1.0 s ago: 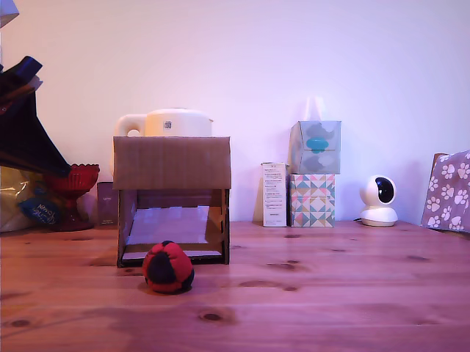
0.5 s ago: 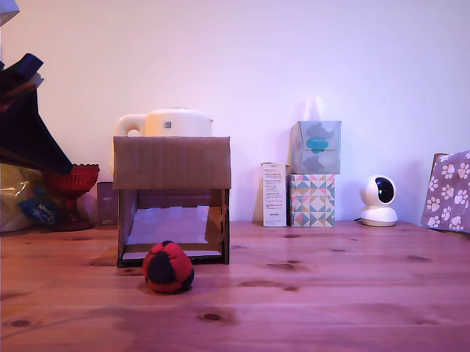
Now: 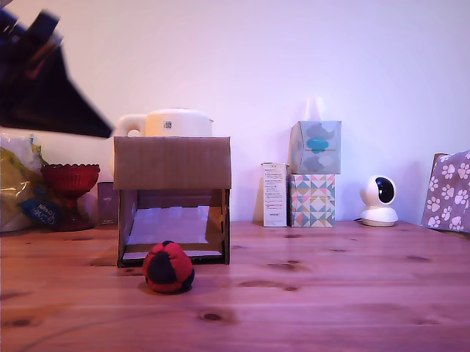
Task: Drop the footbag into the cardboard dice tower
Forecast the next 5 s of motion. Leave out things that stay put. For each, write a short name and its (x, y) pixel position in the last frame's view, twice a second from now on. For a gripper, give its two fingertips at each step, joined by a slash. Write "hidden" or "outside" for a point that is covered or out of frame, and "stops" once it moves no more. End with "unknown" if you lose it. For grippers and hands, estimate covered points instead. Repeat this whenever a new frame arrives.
red and black footbag: (168, 268) (168, 268) (168, 268) (168, 268) (161, 257) (150, 239) (122, 123) (139, 85) (163, 85) (172, 115) (172, 208)
gripper: (113, 125)/(113, 125) (145, 177)/(146, 177) (137, 179)/(156, 176) (146, 237)/(186, 243) (166, 265)/(203, 274) (161, 243)/(169, 243) (130, 122)/(137, 119) (139, 54)/(147, 52) (173, 81)/(180, 80) (176, 120)/(186, 118) (169, 109)/(196, 102)

